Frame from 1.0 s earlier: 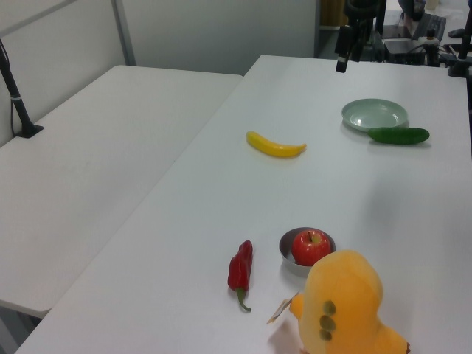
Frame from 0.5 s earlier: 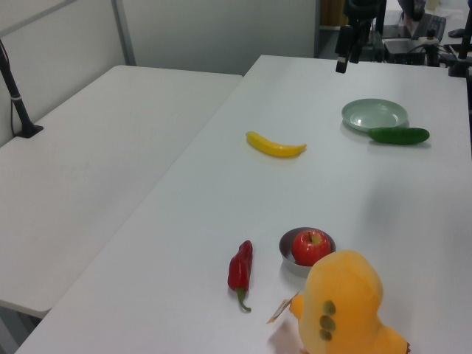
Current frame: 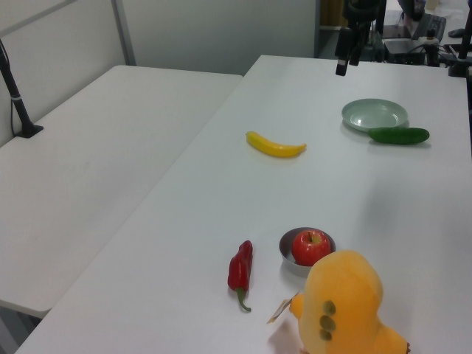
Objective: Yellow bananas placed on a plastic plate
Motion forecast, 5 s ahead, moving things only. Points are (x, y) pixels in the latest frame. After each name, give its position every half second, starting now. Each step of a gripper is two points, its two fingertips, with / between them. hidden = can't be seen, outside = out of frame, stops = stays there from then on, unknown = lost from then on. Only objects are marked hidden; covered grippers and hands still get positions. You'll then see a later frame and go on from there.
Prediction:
yellow banana: (275, 148) (275, 148) (275, 148) (275, 148) (275, 148) (275, 148) (276, 143) (288, 121) (327, 104) (363, 84) (384, 81)
gripper: (352, 66)/(340, 75) (343, 74)/(330, 84) (311, 89)/(297, 98) (298, 124)/(284, 136) (294, 131)/(281, 145) (284, 146)/(274, 159) (278, 150)/(276, 154) (283, 117)/(280, 121) (330, 112)/(327, 117) (367, 92)/(364, 98) (390, 88)/(385, 96)

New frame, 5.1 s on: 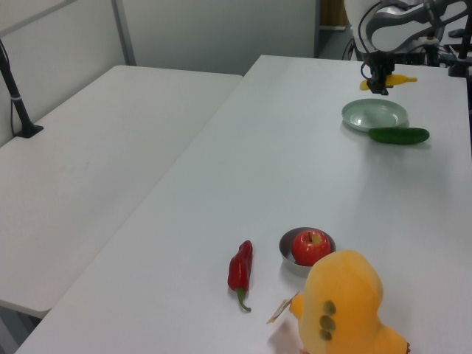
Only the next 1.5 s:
yellow banana: (386, 81) (374, 107) stops
gripper: (391, 87)/(387, 95) (397, 77)/(384, 97) (391, 73)/(378, 93) (353, 58)/(337, 69)

